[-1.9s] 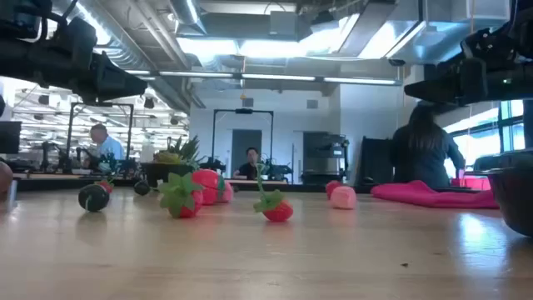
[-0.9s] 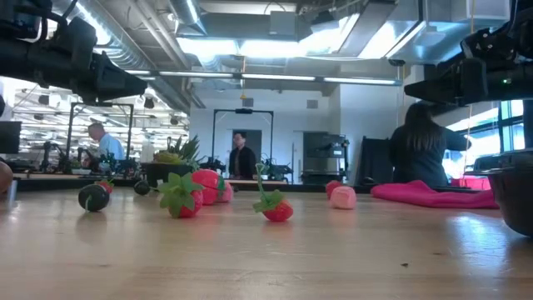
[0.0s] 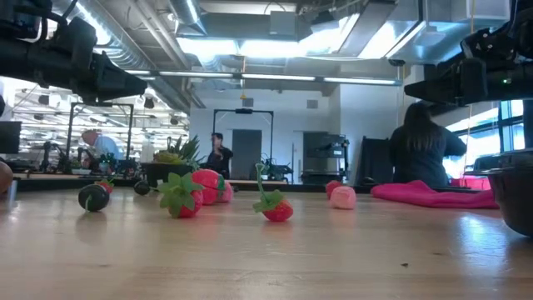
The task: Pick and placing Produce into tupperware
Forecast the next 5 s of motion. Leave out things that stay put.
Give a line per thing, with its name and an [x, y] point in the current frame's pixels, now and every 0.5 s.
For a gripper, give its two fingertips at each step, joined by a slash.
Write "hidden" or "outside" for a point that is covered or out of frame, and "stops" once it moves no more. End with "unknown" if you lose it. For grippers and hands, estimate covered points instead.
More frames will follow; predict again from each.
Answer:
robot's right gripper: [403, 91]/[404, 94] [403, 91]/[404, 94] [403, 91]/[404, 94] [403, 90]/[404, 94] [404, 92]/[404, 105] [388, 52]/[390, 69] [344, 106]/[356, 114] [346, 150]/[359, 155] [343, 183]/[356, 184] [342, 198]/[354, 196] [346, 198]/[354, 197]

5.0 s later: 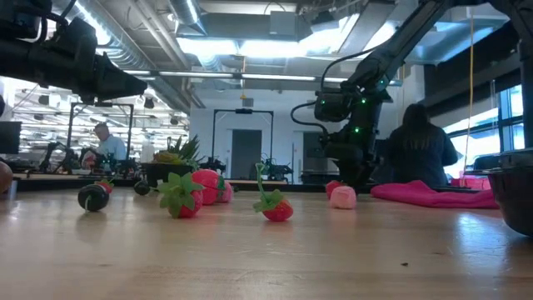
robot's right gripper: [346, 198]/[354, 197] [348, 196]/[353, 196] [378, 147]/[382, 149] [492, 100]/[497, 106] outside outside outside [448, 39]/[462, 79] [313, 50]/[319, 73] [290, 60]/[294, 78] [289, 51]/[296, 84]

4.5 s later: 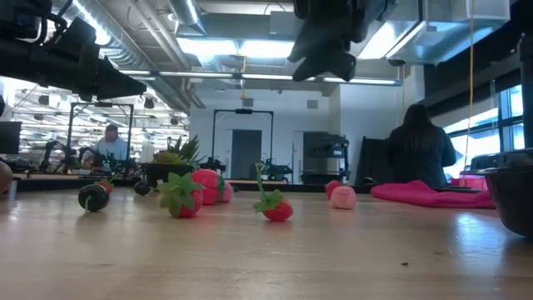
robot's right gripper: [290, 60]/[294, 78] [289, 51]/[296, 84] [320, 143]/[335, 150] [331, 177]/[347, 179] [332, 193]/[350, 192] [338, 209]/[355, 208] [344, 209]/[350, 208] [375, 150]/[380, 154] outside outside outside

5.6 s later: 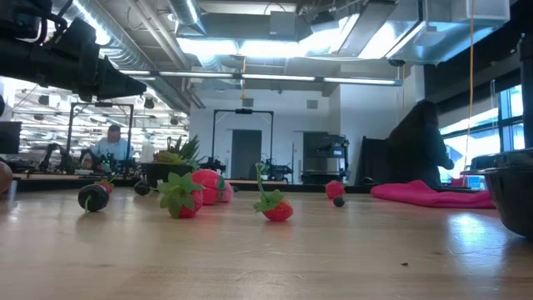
robot's right gripper: outside outside outside [398, 137]/[409, 137] [335, 145]/[349, 146] [324, 145]/[338, 149] [325, 174]/[340, 176] [326, 189]/[341, 192] [331, 201]/[343, 203] [333, 201]/[340, 203] [332, 201]/[339, 202]

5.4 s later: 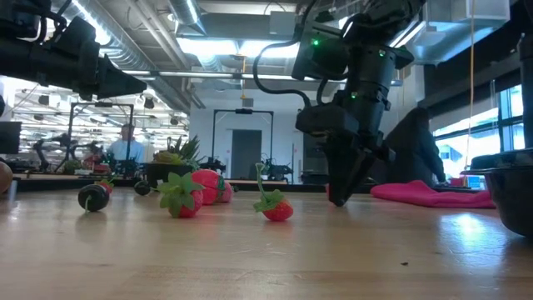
robot's right gripper: [333, 201]/[339, 202] [335, 201]/[339, 202] [335, 202]/[343, 204] [341, 219]/[348, 219] [342, 215]/[347, 215] [345, 176]/[348, 176] [496, 108]/[499, 112] outside outside outside outside

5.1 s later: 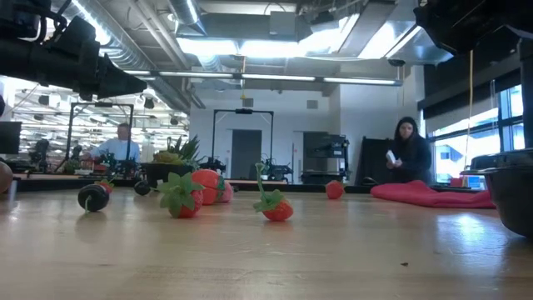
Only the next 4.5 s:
long-stemmed red strawberry: [276, 208] [276, 208] [276, 208] [276, 208] [276, 208] [276, 208] [274, 206] [287, 201] [345, 155] [498, 68]
robot's right gripper: outside outside outside [384, 81]/[382, 95] [264, 116]/[262, 119] [264, 178]/[260, 173] [261, 176]/[260, 174] [262, 176]/[262, 175] [308, 107]/[308, 107] outside

